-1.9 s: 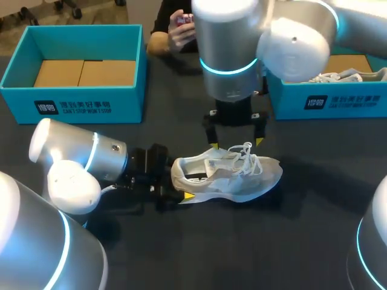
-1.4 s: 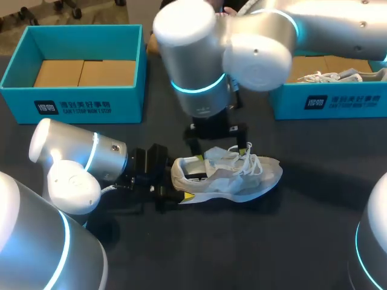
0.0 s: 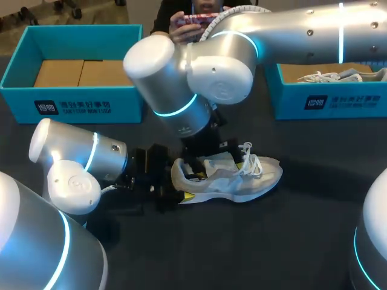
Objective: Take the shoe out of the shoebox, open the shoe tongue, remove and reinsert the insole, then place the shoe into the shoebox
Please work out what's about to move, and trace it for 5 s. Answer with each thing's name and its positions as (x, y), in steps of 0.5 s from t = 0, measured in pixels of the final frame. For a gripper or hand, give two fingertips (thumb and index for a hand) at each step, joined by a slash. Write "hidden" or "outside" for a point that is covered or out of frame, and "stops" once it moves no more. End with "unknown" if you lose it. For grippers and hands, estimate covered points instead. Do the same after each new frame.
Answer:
robot's right gripper: (208, 176)/(238, 168) (221, 167)/(242, 162) (237, 158)/(238, 158) (260, 154)/(261, 154) (272, 161)/(274, 161) (269, 170)/(291, 166) (270, 162)/(302, 155) (263, 147)/(295, 136) (239, 130)/(266, 108) (220, 138)/(237, 108) (219, 143)/(222, 127)

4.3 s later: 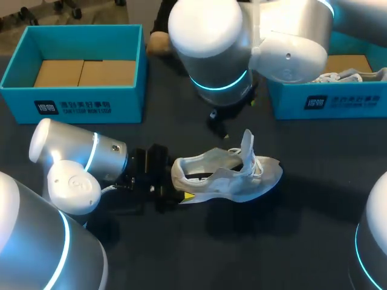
robot's right gripper: (227, 134)/(249, 106) (220, 144)/(228, 118) (217, 144)/(218, 141) (218, 143)/(218, 143) (218, 154)/(218, 154) (214, 164)/(214, 164) (217, 174)/(217, 174) (215, 175)/(214, 168) (214, 183)/(212, 173) (213, 184)/(213, 183) (219, 178)/(219, 178)

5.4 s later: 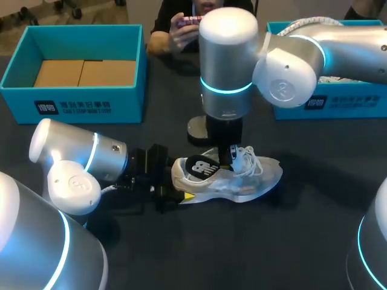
black insole: (227, 174) (223, 167) (217, 161) (215, 161) (215, 161) (215, 161) (215, 161) (215, 161) (214, 160) (207, 153) (197, 138)
robot's right gripper: (225, 168)/(225, 168) (223, 157)/(223, 156) (211, 148)/(211, 148) (205, 150)/(203, 145) (211, 156)/(205, 136) (203, 152)/(203, 138) (203, 159)/(202, 149) (200, 165)/(200, 158) (203, 157)/(202, 156) (198, 150)/(198, 150) (182, 128)/(182, 128)

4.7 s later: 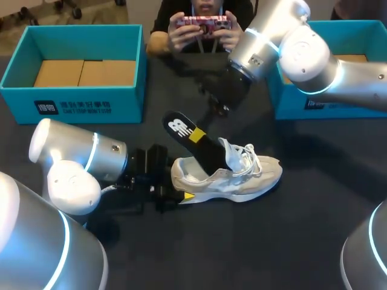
black insole: (204, 149) (192, 131) (183, 109) (184, 101) (183, 99) (185, 87) (188, 68) (188, 68) (188, 70) (207, 80) (223, 97)
robot's right gripper: (192, 141)/(192, 141) (177, 119)/(177, 118) (171, 96)/(171, 96) (174, 91)/(174, 91) (174, 89)/(174, 89) (178, 72)/(178, 71) (182, 44)/(182, 44) (183, 40)/(183, 40) (184, 44)/(184, 44) (201, 54)/(201, 54) (218, 71)/(219, 72)

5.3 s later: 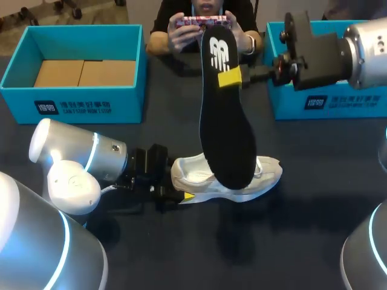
black insole: (227, 111) (231, 131) (234, 142) stops
robot's left gripper: (191, 173)/(193, 196) (191, 173)/(193, 196) (191, 173)/(193, 196) (191, 173)/(193, 196) (189, 172)/(191, 198) (182, 164)/(183, 190) (176, 158)/(176, 184) (176, 157)/(176, 183) (173, 156)/(174, 182) (172, 153)/(172, 180) (174, 149)/(173, 176)
robot's right gripper: (219, 82)/(219, 82) (225, 104)/(225, 104) (229, 115)/(229, 115) stops

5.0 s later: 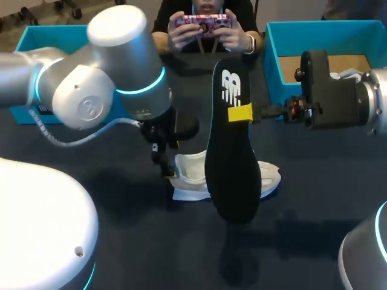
beige sneaker: (224, 176) (224, 176) (224, 176) (224, 176) (224, 176) (224, 176) (224, 176) (218, 173) (210, 169) (204, 165) (199, 161)
hand on the left: (181, 21)/(183, 12) (181, 21)/(183, 12) (181, 21)/(183, 12) (181, 21)/(183, 12) (181, 18)/(182, 8) (179, 13)/(181, 4) (179, 12)/(180, 2) (179, 11)/(180, 1) outside outside outside
hand on the right: (227, 21)/(226, 10) (227, 21)/(226, 10) (227, 21)/(226, 10) (227, 21)/(226, 10) (226, 16)/(225, 4) (225, 10)/(225, 0) (224, 9)/(224, 0) (224, 8)/(224, 0) outside outside outside
robot's left gripper: (174, 149)/(173, 176) (176, 147)/(176, 175) (182, 139)/(183, 166) (198, 138)/(201, 165) (206, 151)/(208, 165) (212, 159)/(213, 169) (214, 165)/(214, 166) (208, 162)/(208, 162) (208, 154)/(207, 155) (201, 157)/(200, 157) (205, 152)/(204, 152)

